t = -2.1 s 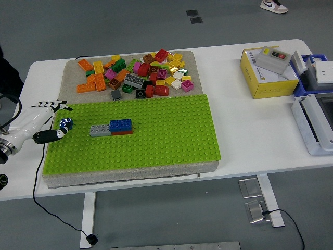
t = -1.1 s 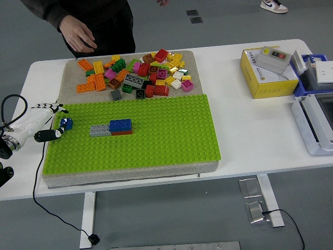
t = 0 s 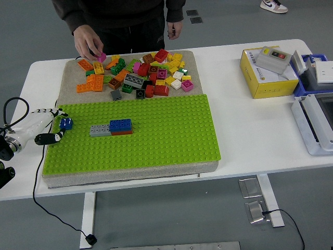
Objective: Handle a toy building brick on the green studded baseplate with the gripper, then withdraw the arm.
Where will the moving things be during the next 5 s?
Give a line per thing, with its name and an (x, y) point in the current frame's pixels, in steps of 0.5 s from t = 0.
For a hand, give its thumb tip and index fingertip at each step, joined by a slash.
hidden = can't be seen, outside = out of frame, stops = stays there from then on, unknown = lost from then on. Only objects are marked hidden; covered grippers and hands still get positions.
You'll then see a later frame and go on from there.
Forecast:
small blue brick: (66, 124) (66, 124) (66, 124) (66, 125) (65, 123) (57, 122) (69, 121) (92, 120) (100, 121) (99, 123) (101, 126)
small pink brick: (101, 57) (70, 54) (67, 61) (69, 62) (69, 62) (67, 62) (60, 79) (58, 106) (60, 119) (63, 122) (64, 123)
white robot hand: (64, 129)/(68, 116) (63, 128)/(67, 115) (65, 128)/(68, 117) (65, 128)/(68, 119) (64, 127)/(66, 117) (56, 126)/(58, 115) (68, 125)/(70, 114) (91, 124)/(94, 113) (99, 125)/(101, 114) (98, 127)/(100, 116) (101, 130)/(103, 119)
human hand on the left: (102, 52)/(99, 56) (73, 49)/(67, 57) (71, 57)/(64, 66) (73, 58)/(67, 68) (72, 57)/(67, 67) (70, 57)/(64, 66) (62, 74)/(56, 82) (61, 99)/(54, 109) (63, 110)/(54, 120) (62, 113)/(54, 122) (68, 87)/(62, 94)
human hand on the right: (170, 36)/(172, 39) (173, 41)/(175, 44) (161, 43)/(163, 45) (161, 42)/(163, 44) (160, 41)/(162, 43) (160, 41)/(162, 43) (159, 38)/(161, 40) (155, 31)/(157, 33) (153, 28)/(155, 30) (154, 28)/(156, 30) (156, 32)/(158, 34)

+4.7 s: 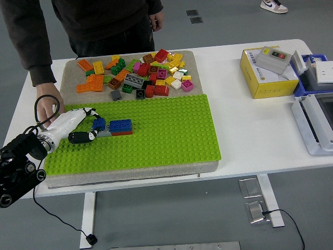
small blue brick: (99, 124) (102, 127) (101, 123) (101, 119) (104, 118) (105, 116) (106, 117) (107, 120) (106, 121) stops
white robot hand: (98, 128)/(100, 117) (102, 131)/(105, 121) (102, 127)/(106, 117) (102, 124)/(106, 114) (105, 123)/(109, 112) (107, 121)/(110, 109) (107, 122)/(111, 111) (109, 125)/(112, 114) (108, 126)/(111, 115) stops
human hand on the left: (63, 114)/(54, 122) (71, 69)/(68, 76) (75, 85)/(69, 97) (76, 92)/(69, 106) stops
human hand on the right: (154, 29)/(156, 31) (158, 35)/(160, 37) (160, 37)/(162, 39) (161, 38)/(163, 40) (160, 38)/(162, 40) (161, 38)/(163, 40) stops

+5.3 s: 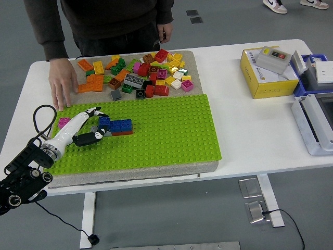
white robot hand: (105, 127)/(108, 116) (106, 129)/(109, 118) (106, 129)/(110, 118) (106, 129)/(109, 118) (106, 131)/(109, 120) (104, 131)/(107, 120) (106, 131)/(109, 120) (108, 132)/(111, 121) (108, 130)/(109, 120) (110, 131)/(111, 120) (112, 130)/(113, 117)

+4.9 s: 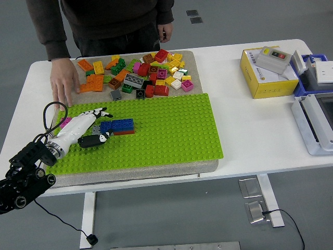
white robot hand: (111, 130)/(113, 117) (113, 130)/(114, 116) (113, 128)/(115, 115) (114, 127)/(116, 114) (112, 123)/(114, 109) (99, 122)/(100, 113) (105, 116)/(106, 115) (105, 120)/(105, 120) (104, 122)/(103, 122) (105, 122)/(104, 121) (106, 120)/(105, 120)

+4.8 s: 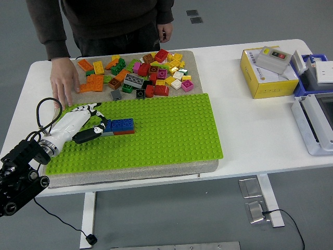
white robot hand: (106, 120)/(106, 120) (106, 121)/(105, 121) (106, 121)/(105, 121) (106, 123)/(105, 122) (107, 125)/(106, 123) (106, 125)/(105, 123) (101, 116)/(101, 115) (83, 101)/(88, 102) (57, 91)/(65, 91) (59, 94)/(66, 93) (60, 94)/(66, 94)
human hand on the left: (79, 92)/(70, 106) (79, 92)/(70, 106) (79, 92)/(70, 106) (79, 92)/(71, 106) (79, 92)/(71, 106) (79, 92)/(71, 106) (69, 68)/(54, 80) (16, 8)/(14, 12) outside outside outside
human hand on the right: (161, 40)/(163, 43) (161, 40)/(163, 43) (161, 40)/(163, 43) (161, 40)/(163, 43) (162, 41)/(164, 43) (161, 40)/(163, 43) (165, 35)/(168, 36) (106, 36)/(112, 41) outside outside outside

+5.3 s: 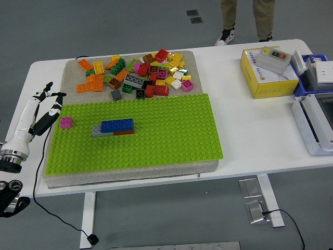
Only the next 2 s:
white robot hand: (60, 95)/(67, 95) (57, 93)/(63, 92) (28, 77)/(30, 68) (11, 78)/(9, 71) (12, 81)/(10, 75)

